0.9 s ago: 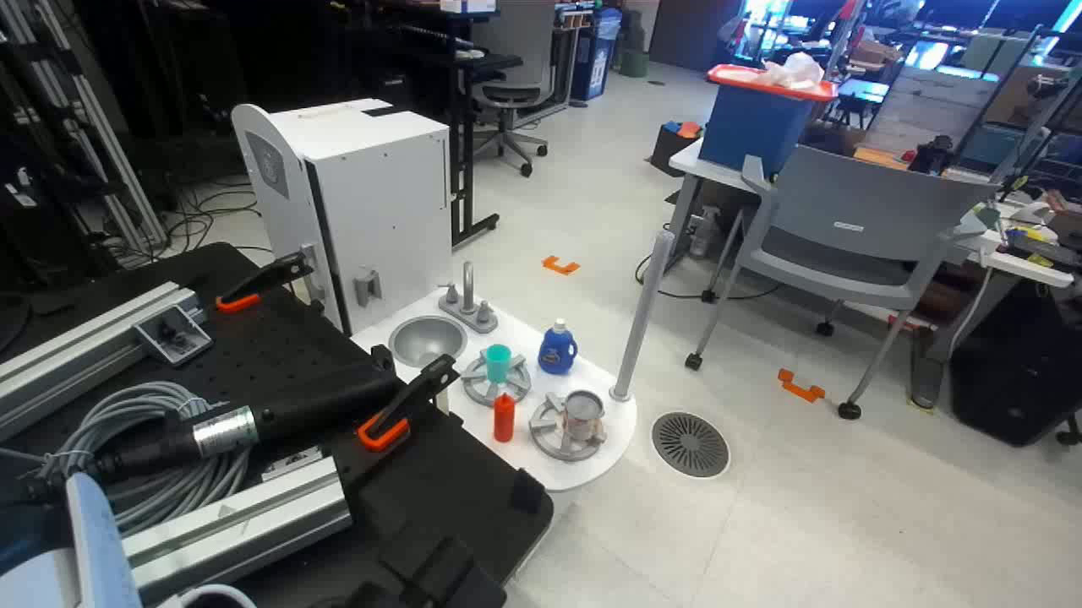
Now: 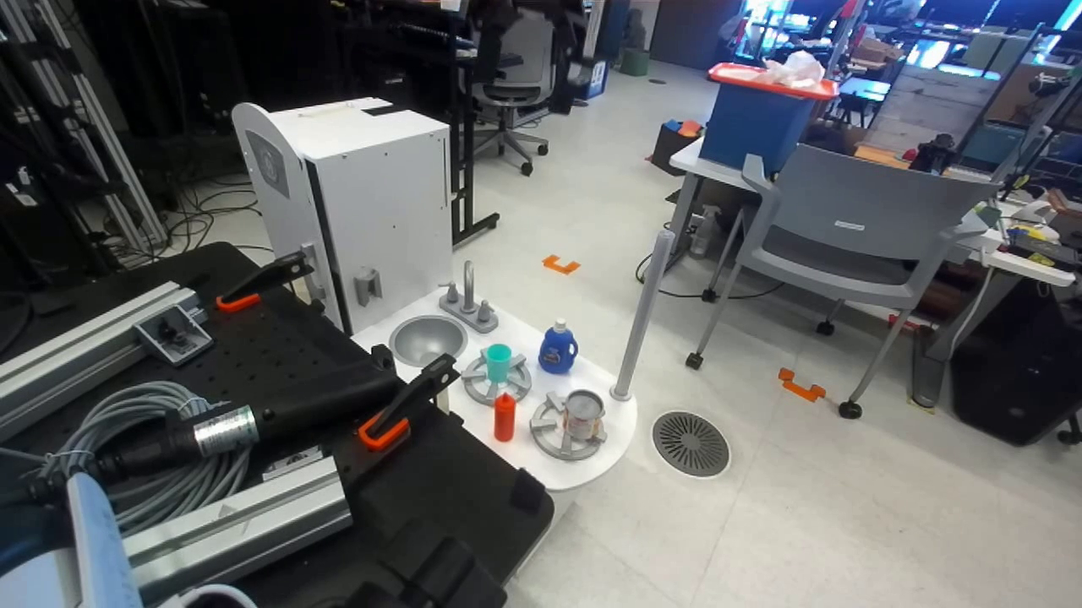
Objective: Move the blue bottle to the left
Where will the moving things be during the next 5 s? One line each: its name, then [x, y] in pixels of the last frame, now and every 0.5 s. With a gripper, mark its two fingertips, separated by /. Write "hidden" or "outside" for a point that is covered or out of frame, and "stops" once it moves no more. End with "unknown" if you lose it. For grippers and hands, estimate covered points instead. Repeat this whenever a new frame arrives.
blue detergent bottle: [558, 348] [558, 348] [558, 348] [558, 348] [558, 348] [558, 348] [560, 348] [553, 343] [534, 334] [523, 329] [521, 329]
gripper: [565, 112]/[493, 84] [569, 235]/[522, 205] [561, 313]/[525, 285] [560, 315]/[527, 290] [581, 326]/[548, 303] [575, 329]/[545, 309] [568, 328]/[557, 321] [570, 329]/[562, 324] [537, 307]/[529, 302] [530, 311]/[523, 306] [532, 315]/[513, 302]

